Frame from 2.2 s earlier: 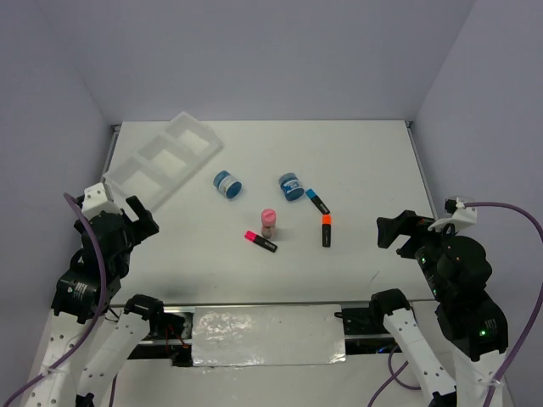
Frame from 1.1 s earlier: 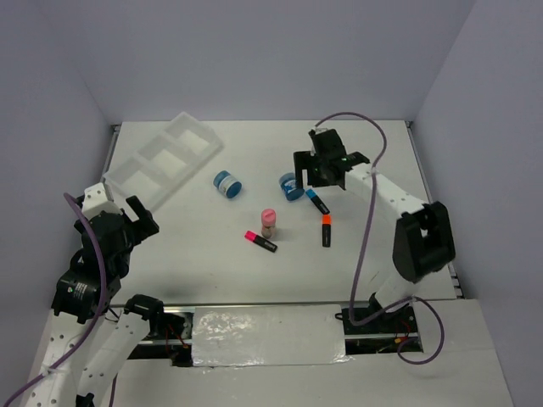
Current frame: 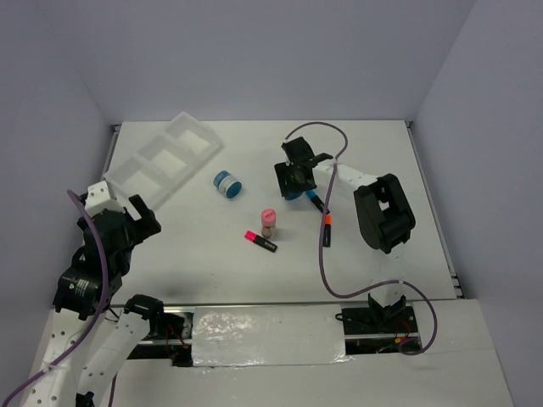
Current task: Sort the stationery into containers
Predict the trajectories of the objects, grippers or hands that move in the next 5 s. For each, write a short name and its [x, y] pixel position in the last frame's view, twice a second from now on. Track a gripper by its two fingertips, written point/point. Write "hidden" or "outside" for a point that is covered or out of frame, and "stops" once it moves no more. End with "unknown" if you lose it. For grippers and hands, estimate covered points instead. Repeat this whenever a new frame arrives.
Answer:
blue jar with label: [291, 187] [280, 188] [265, 187] [251, 195] [251, 189] [237, 180] hidden hidden hidden hidden hidden
robot's left gripper: [119, 224]/[152, 210] [153, 185]/[181, 179] [230, 168]/[242, 178] [238, 174]/[253, 186] [245, 177]/[254, 187] [222, 168]/[241, 173] [118, 170]/[140, 155] [113, 166]/[131, 151] [113, 170]/[129, 155] [116, 173]/[132, 158] [113, 175]/[133, 156]
robot's right gripper: [284, 194]/[302, 189] [276, 165]/[296, 157] [259, 202]/[274, 185] [243, 213]/[258, 193] [244, 207]/[260, 186] [248, 204]/[274, 181] [287, 213]/[315, 199] [285, 230]/[310, 214] [283, 234]/[307, 216] [278, 238]/[302, 219] [275, 241]/[298, 221]

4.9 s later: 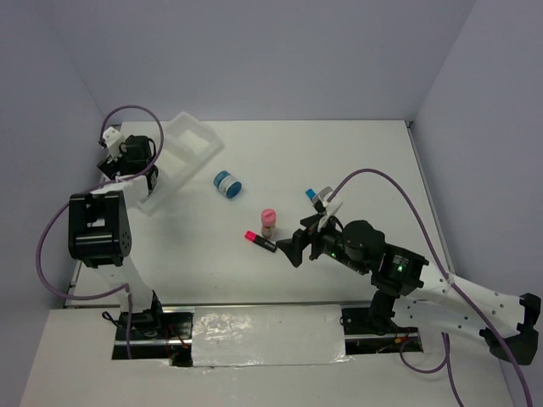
blue jar with label: [227, 184] [227, 184] [227, 184] [227, 184] [226, 184] [223, 171] [222, 153] [223, 187] [222, 186] [214, 185] [196, 183]
robot's left gripper: [113, 175]/[133, 156] [102, 140]/[122, 117] [123, 204]/[151, 188] [115, 211]/[144, 194] [116, 210]/[145, 193] [133, 201]/[160, 187] [197, 165]/[212, 158] [217, 172]/[229, 168] [218, 177]/[231, 175] [220, 183]/[232, 182] [174, 176]/[197, 168]
robot's right gripper: [276, 241]/[299, 221] [243, 227]/[267, 207] [217, 184]/[240, 170] [216, 188]/[236, 173] [222, 195]/[238, 182] [230, 197]/[245, 185] [220, 171]/[236, 152] [217, 201]/[232, 179] [223, 203]/[238, 180] [227, 209]/[240, 184] [255, 214]/[278, 185]

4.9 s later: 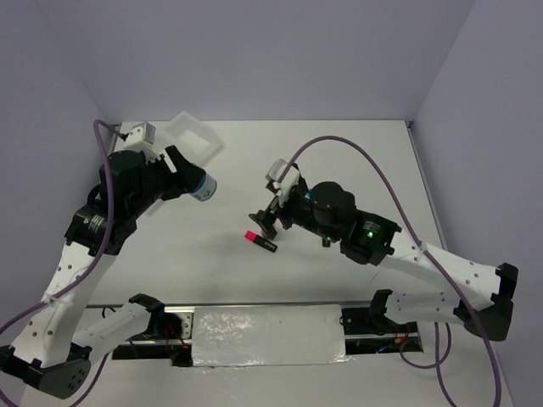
blue jar with label: [199, 183] [172, 182] [144, 181] [145, 180] hidden hidden hidden hidden hidden hidden hidden
robot's left gripper: [182, 176]/[204, 170] [136, 180]/[156, 167] [124, 182]/[141, 166] [125, 179]/[140, 162] [128, 186]/[143, 169] [132, 187]/[147, 171] [132, 188]/[147, 172] [128, 193]/[141, 175] [128, 192]/[144, 170] [138, 168]/[159, 145] [158, 193]/[187, 185]
robot's right gripper: [249, 213]/[270, 183] [275, 224]/[298, 196] [280, 231]/[300, 201] [279, 235]/[297, 204] [275, 238]/[292, 206] [274, 239]/[292, 207] [271, 242]/[287, 209] [270, 243]/[286, 210] [268, 241]/[285, 210] [264, 229]/[286, 205] [290, 219]/[317, 211]

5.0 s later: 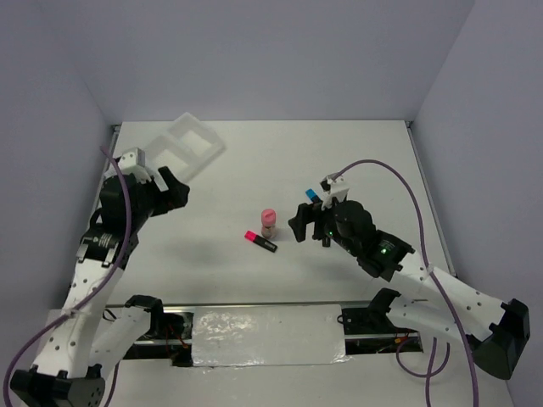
orange-capped black highlighter: [327, 231] [327, 231] [327, 231] [325, 207] [309, 200] [299, 201] [272, 182] [214, 125] [197, 125] [192, 141] [191, 143]
robot's left gripper: [158, 193]/[187, 186] [152, 206]/[182, 202] [154, 208]/[184, 205] [194, 195]/[217, 194] [271, 181]/[294, 185] [293, 186]/[306, 188] [280, 173]/[286, 173] [203, 108]/[207, 105] [188, 119]/[192, 116] [172, 125]/[189, 109] [151, 97]/[171, 81]
robot's right gripper: [290, 219]/[317, 211] [319, 230]/[340, 232] [323, 236]/[332, 236] [323, 212]/[332, 212] [302, 205]/[311, 203] [294, 211]/[303, 209] [297, 204]/[326, 201] [312, 206]/[343, 203] [308, 200]/[339, 197] [306, 195]/[335, 192] [311, 188]/[333, 187]

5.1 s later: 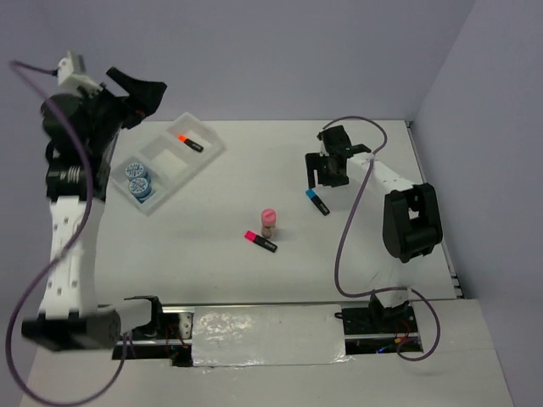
blue-capped black highlighter: [317, 202] [317, 203] [306, 202] [272, 182] [266, 185] [238, 157] [205, 126] [199, 131] [198, 140] stops
robot's left gripper: [142, 99]/[164, 84] [150, 163]/[174, 154] [173, 179]/[193, 173] [238, 169]/[257, 167] [264, 172]/[269, 172] [225, 136]/[230, 133] [200, 118]/[204, 114] [191, 120]/[194, 116] [175, 120]/[189, 108] [147, 111]/[169, 93] [147, 176]/[175, 166]
robot's right gripper: [310, 187]/[332, 185] [310, 210]/[324, 207] [311, 213]/[319, 212] [269, 190]/[278, 187] [259, 197]/[267, 193] [284, 196]/[314, 192] [295, 212]/[323, 205] [277, 219]/[303, 210] [273, 221]/[298, 209] [271, 247]/[286, 235] [267, 252]/[280, 242]

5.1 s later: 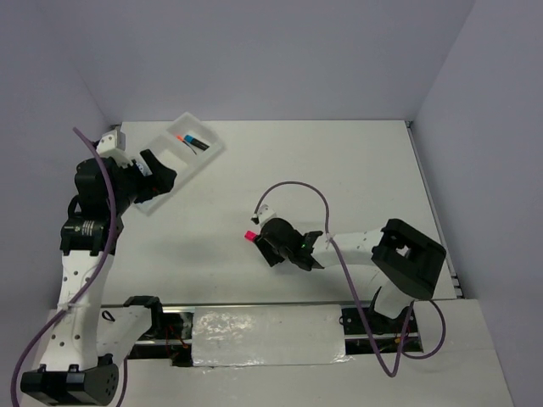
pink-capped black highlighter: [261, 242] [258, 242] [243, 260] [231, 240] [225, 209] [221, 180] [203, 120] [191, 135] [193, 146] stops
robot's left gripper: [146, 180]/[174, 171] [145, 186]/[174, 178] [160, 189]/[186, 182] [202, 202]/[213, 197] [223, 206]/[225, 205] [215, 173]/[219, 171] [195, 112]/[200, 109] [182, 130]/[196, 121] [168, 117]/[189, 101] [144, 129]/[172, 121] [158, 164]/[185, 159]
robot's right gripper: [266, 253]/[279, 243] [257, 248]/[265, 242] [245, 272]/[250, 266] [229, 238]/[236, 232] [224, 224]/[232, 219] [243, 225]/[273, 212] [283, 218]/[314, 209] [291, 219]/[322, 209] [272, 231]/[298, 218] [260, 230]/[283, 217] [261, 224]/[273, 218]

